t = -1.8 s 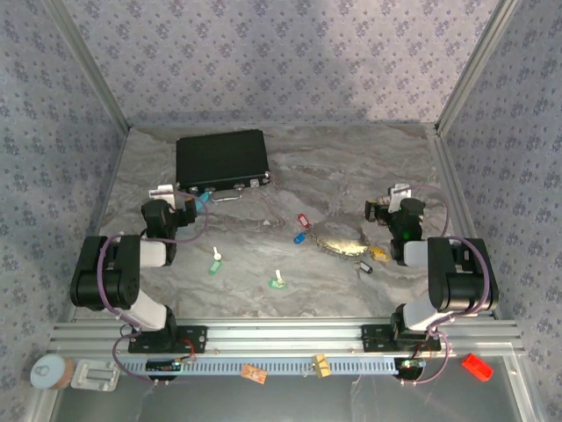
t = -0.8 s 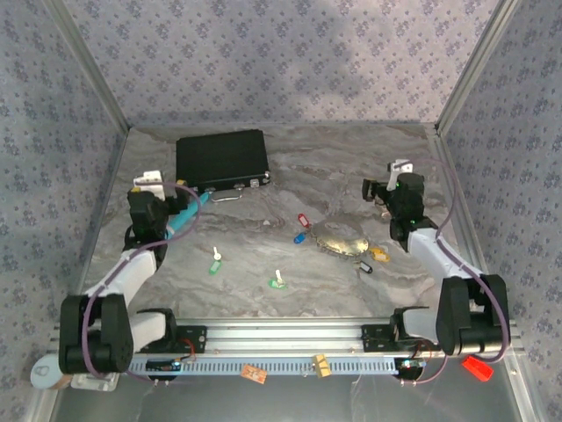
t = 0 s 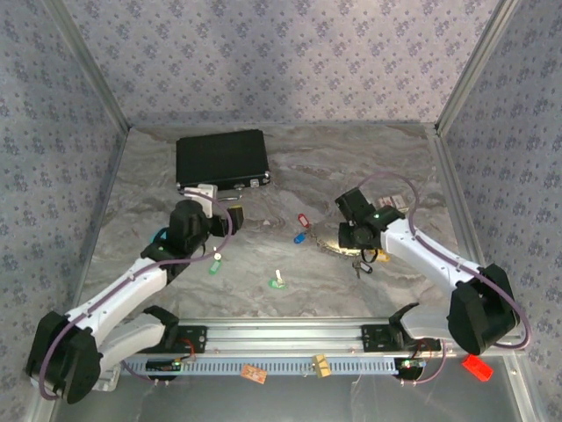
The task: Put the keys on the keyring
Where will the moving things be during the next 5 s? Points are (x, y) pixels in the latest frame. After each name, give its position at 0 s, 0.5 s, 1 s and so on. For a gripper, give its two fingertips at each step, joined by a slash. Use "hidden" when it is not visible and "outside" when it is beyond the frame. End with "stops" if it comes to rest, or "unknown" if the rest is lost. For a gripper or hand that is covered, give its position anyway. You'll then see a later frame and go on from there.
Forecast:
large metal keyring with tagged keys: (340, 240) (340, 240) (340, 240) (340, 241) (319, 245) (314, 246) stops
robot's left gripper: (208, 205)/(237, 208) (223, 215)/(252, 218) (222, 214)/(252, 218) stops
robot's right gripper: (346, 239)/(360, 239) (340, 249)/(351, 252) (339, 253)/(346, 255) (341, 253)/(342, 253) (324, 257)/(324, 257) (313, 255)/(319, 255) (320, 252)/(326, 252) (322, 257)/(328, 257) (321, 260)/(328, 260) (327, 258)/(328, 258) (326, 258)/(329, 258)

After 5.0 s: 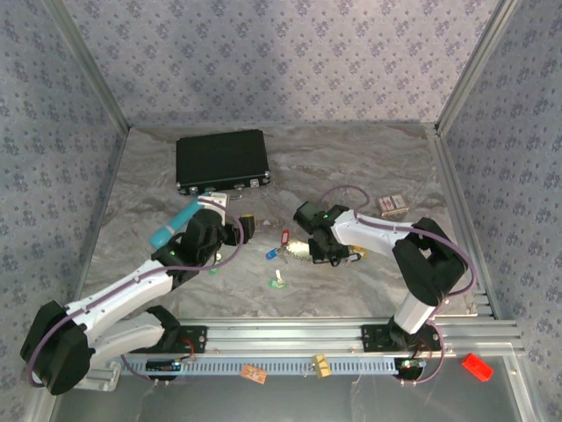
large metal keyring with tagged keys: (314, 246) (314, 246) (306, 234) (296, 220) (286, 222) (284, 229) (282, 229) (278, 227) (274, 221) (268, 217) (262, 219)
robot's left gripper: (218, 214)/(249, 217) (217, 213)/(248, 216) (225, 200)/(252, 210) (257, 192)/(269, 206) (274, 200)/(277, 210) (278, 204)/(280, 211) (278, 209)/(279, 215) (276, 212)/(276, 212) (274, 201)/(274, 201) (268, 193)/(268, 193) (266, 216)/(266, 216)
robot's right gripper: (326, 258)/(329, 258) (327, 258)/(328, 258) (316, 219)/(316, 219) (302, 206)/(302, 206) (288, 201)/(289, 201) (283, 210)/(283, 210) (280, 212)/(280, 212) (285, 206)/(288, 196) (278, 229)/(279, 225) (269, 230)/(271, 224) (273, 227)/(277, 219)

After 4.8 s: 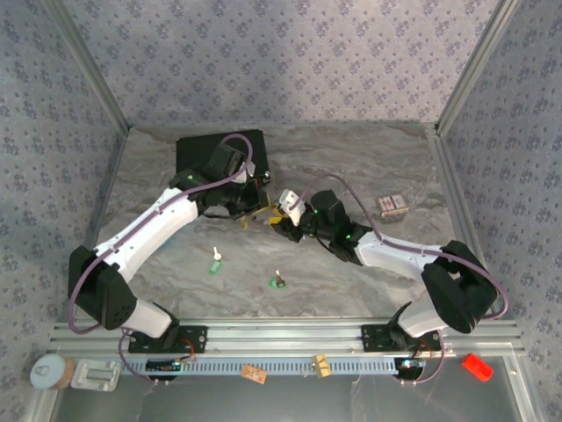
large metal keyring with tagged keys: (263, 214) (259, 227) (262, 235) (263, 236) (263, 234) (272, 233) (275, 236) stops
robot's left gripper: (267, 205)/(267, 205) (264, 220)/(264, 220) (268, 224)/(268, 224) (268, 224)/(268, 224) (248, 208)/(259, 191) (250, 195)/(262, 204) (267, 211)/(269, 222) (271, 219)/(272, 228) (273, 221)/(273, 227) (275, 222)/(275, 224) (275, 225)/(275, 225)
robot's right gripper: (270, 219)/(274, 212) (272, 232)/(275, 224) (270, 229)/(273, 222) (269, 227)/(271, 222) (270, 222)/(270, 222) (279, 221)/(279, 221) (281, 224)/(281, 224) (280, 225)/(280, 225) (280, 226)/(280, 226) (278, 226)/(278, 226) (294, 222)/(298, 212)

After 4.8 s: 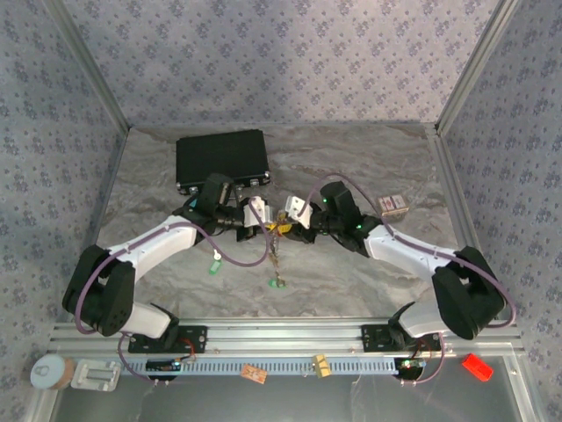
large metal keyring with tagged keys: (277, 238) (278, 236) (271, 235) (270, 233) (270, 233) (270, 233) (270, 233) (269, 233) (269, 238) (273, 250) (275, 249)
key with green tag: (278, 281) (278, 281) (278, 281) (278, 281) (278, 281) (278, 281) (278, 281) hidden hidden (296, 248) (286, 248)
robot's left gripper: (275, 224)/(275, 224) (274, 224)/(274, 224) (264, 221)/(264, 221) (263, 220)/(263, 220) (263, 221)/(263, 221) (263, 221)/(263, 221) (264, 221)/(264, 221) (264, 222)/(264, 222) (266, 233)/(266, 233) (271, 243)/(271, 243) (273, 245)/(273, 245)
robot's right gripper: (280, 228)/(282, 218) (297, 224)/(301, 216) (292, 255)/(298, 250) (287, 286)/(293, 280) (289, 293)/(293, 283) (285, 290)/(288, 285) (285, 287)/(287, 283) (285, 285)/(286, 285) (297, 263)/(297, 262) (293, 247)/(294, 247) (283, 246)/(283, 245)

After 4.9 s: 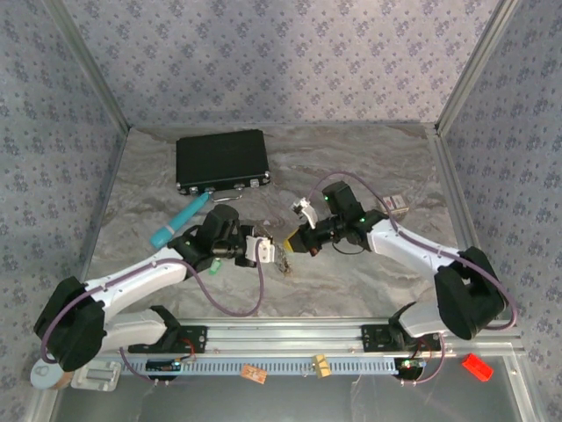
large metal keyring with tagged keys: (275, 249) (274, 249) (272, 249) (274, 249) (273, 248) (270, 246) (269, 243) stops
key with green tag: (286, 248) (283, 248) (281, 248) (280, 247) (278, 246) (278, 243) (281, 245) (285, 247) (293, 252) (302, 258) (310, 262)
robot's left gripper: (274, 245)/(274, 245) (272, 243)/(272, 243) (273, 243)/(273, 243) (272, 243)/(272, 243) (270, 242)/(270, 242) (270, 240)/(270, 240) (271, 237)/(271, 237) (269, 231)/(269, 231) (263, 226)/(263, 226) (265, 230)/(265, 230) (266, 231)/(266, 231)
robot's right gripper: (284, 245)/(284, 245) (281, 246)/(281, 246) (280, 245)/(280, 244) (278, 242)/(278, 242) (277, 240)/(277, 240) (277, 239)/(277, 239) (275, 237)/(275, 237) (277, 241)/(277, 241) (289, 243)/(289, 243) (302, 248)/(302, 248) (306, 257)/(310, 256)

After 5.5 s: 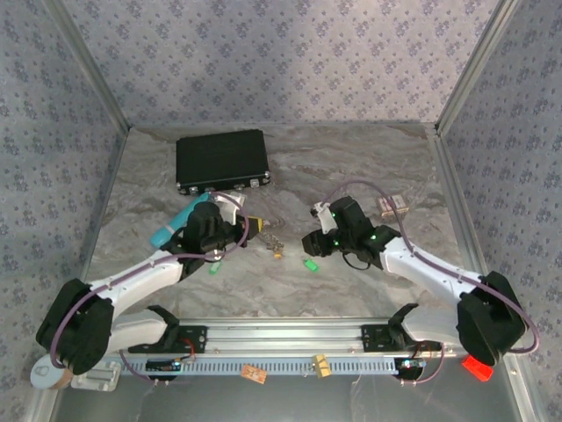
large metal keyring with tagged keys: (264, 234) (262, 231) (260, 233) (258, 235) (257, 237) (257, 240) (259, 243) (267, 249) (274, 255) (277, 258) (280, 261)
robot's left gripper: (261, 221)/(261, 221) (261, 220)/(261, 220) (258, 232)/(258, 232) (260, 230)/(260, 230) (264, 230)/(264, 230) (266, 230)/(266, 230) (266, 230)/(266, 230) (240, 226)/(257, 213) (248, 217)/(256, 225) (268, 238)/(271, 245) (272, 240)/(273, 245)
robot's right gripper: (303, 243)/(311, 240) (277, 247)/(283, 241) (286, 225)/(294, 221) (284, 251)/(289, 245) (275, 248)/(280, 242) (274, 235)/(279, 228) (275, 231)/(275, 231) (275, 232)/(275, 232) (277, 236)/(278, 236) (278, 242)/(278, 241) (274, 240)/(274, 240)

